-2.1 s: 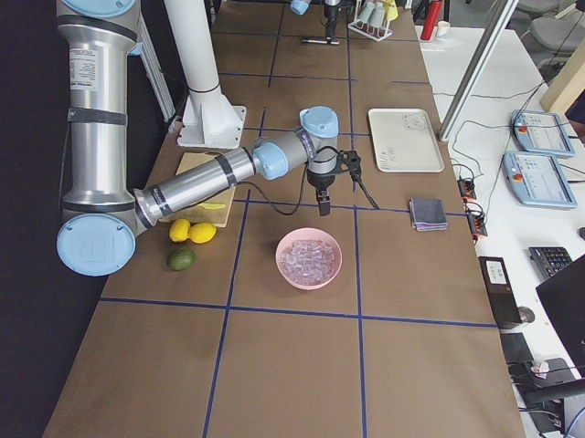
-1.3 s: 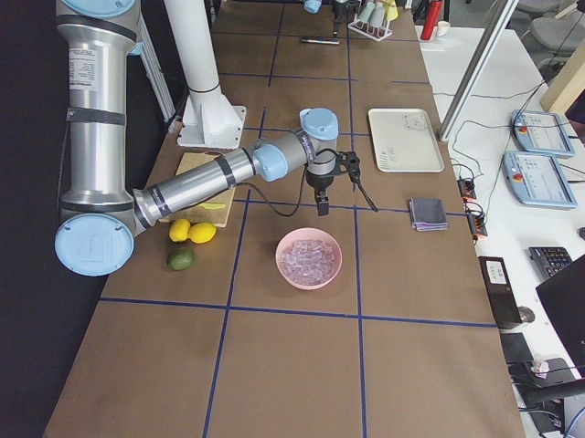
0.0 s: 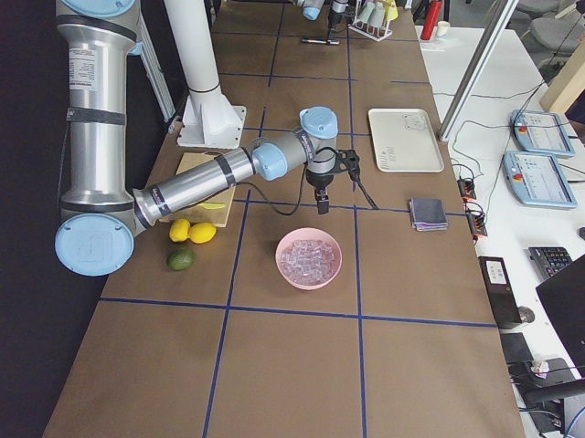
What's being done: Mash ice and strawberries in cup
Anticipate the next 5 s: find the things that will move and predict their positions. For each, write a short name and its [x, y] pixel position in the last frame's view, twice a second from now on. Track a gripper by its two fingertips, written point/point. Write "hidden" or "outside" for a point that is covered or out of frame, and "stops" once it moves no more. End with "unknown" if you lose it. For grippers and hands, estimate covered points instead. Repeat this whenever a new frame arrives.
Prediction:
metal muddler with black tip: [320, 41] [321, 41] [322, 42] [323, 42] [322, 48] [321, 56] [320, 69] [318, 76] [316, 83] [312, 93] [310, 99]
robot's left gripper: [325, 38]/[325, 46] [323, 39]/[323, 47] [322, 41]/[322, 48] [326, 44]/[325, 47] [334, 43]/[333, 44] [324, 59]/[321, 60] [327, 67]/[323, 68] [324, 70]/[319, 72] [321, 78]/[316, 81] [317, 87]/[312, 90] [315, 94]/[310, 97]

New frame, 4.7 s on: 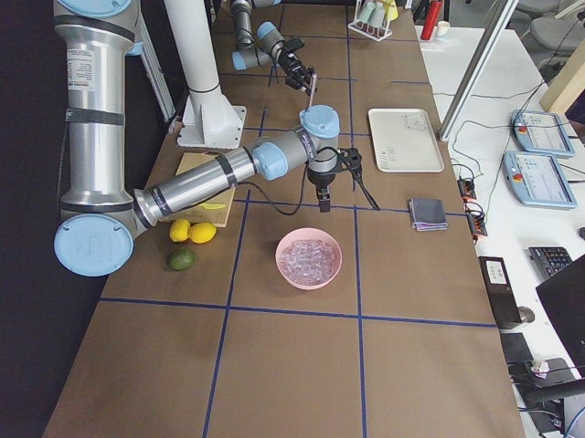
metal muddler with black tip: [311, 98] [310, 100] [309, 96] [311, 81] [325, 70] [340, 60] [337, 50] [327, 42] [319, 35] stops
robot's left gripper: [316, 91]/[311, 94] [314, 95]/[309, 98] [314, 93]/[309, 96] [315, 74]/[309, 77] [331, 62]/[326, 65] [347, 60]/[344, 63] [344, 42]/[342, 45] [330, 33]/[329, 37] [320, 37]/[319, 40] stops

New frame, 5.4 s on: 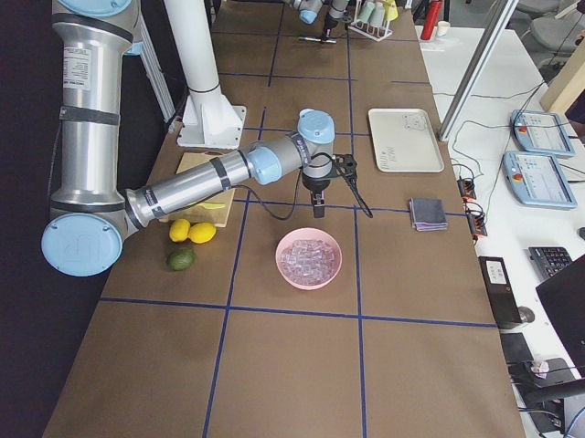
robot's left gripper: [319, 41]/[319, 44] [319, 40]/[319, 45] [324, 33]/[323, 44] [325, 14]/[324, 22] outside/[322, 0] outside outside outside outside outside outside
robot's right gripper: [315, 191]/[318, 216] [315, 190]/[318, 215] [315, 189]/[318, 214] [313, 201]/[316, 227] [303, 229]/[307, 257] [291, 256]/[294, 287] [283, 271]/[286, 304] [279, 268]/[284, 300] stops

